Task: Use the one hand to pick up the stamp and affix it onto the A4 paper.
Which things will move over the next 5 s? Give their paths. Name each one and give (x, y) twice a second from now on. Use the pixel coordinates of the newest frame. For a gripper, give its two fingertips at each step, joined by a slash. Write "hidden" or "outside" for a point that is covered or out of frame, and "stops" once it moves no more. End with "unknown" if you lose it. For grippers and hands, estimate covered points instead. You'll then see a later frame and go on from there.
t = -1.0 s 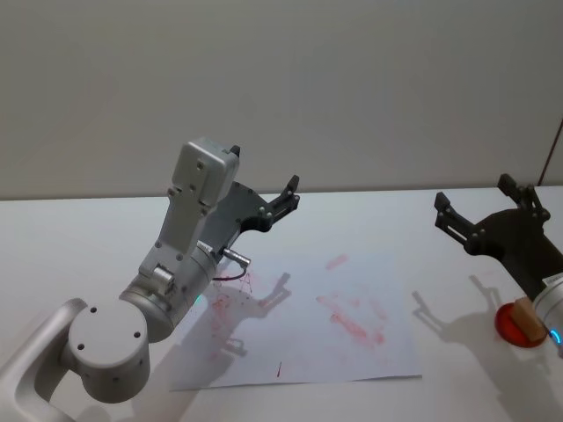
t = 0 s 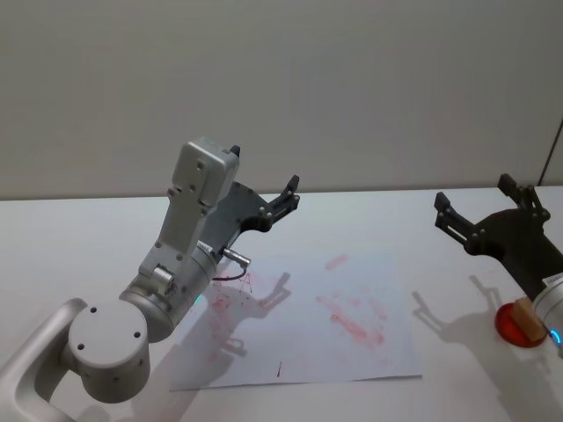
wooden stamp: (530, 319) (530, 319) (530, 319) (530, 319) (530, 319) (530, 319) (530, 319) (524, 319) (500, 296) (476, 273) (441, 254)
robot's right gripper: (439, 202)/(499, 183) (442, 203)/(501, 185) (477, 240)/(537, 222) (502, 297)/(560, 278) (517, 329)/outside (501, 328)/(556, 307) (493, 324)/(540, 305) (502, 318)/(524, 308) (506, 316)/(519, 311) (483, 284)/(495, 279) (423, 246)/(434, 240)

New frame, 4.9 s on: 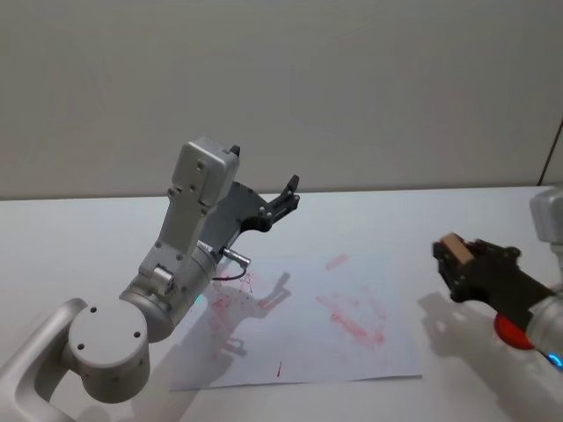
wooden stamp: (457, 254) (377, 253) (328, 291) (325, 301) (322, 290) (353, 235) (432, 213) (522, 258) (536, 287) (533, 303) (530, 315)
robot's right gripper: (437, 251)/(449, 245) (359, 251)/(369, 244) (312, 291)/(321, 283) (310, 314)/(319, 306) (303, 305)/(311, 297) (327, 223)/(337, 216) (412, 209)/(424, 203) (504, 254)/(516, 250) (520, 284)/(532, 279) (516, 301)/(528, 296) (508, 309)/(526, 301)

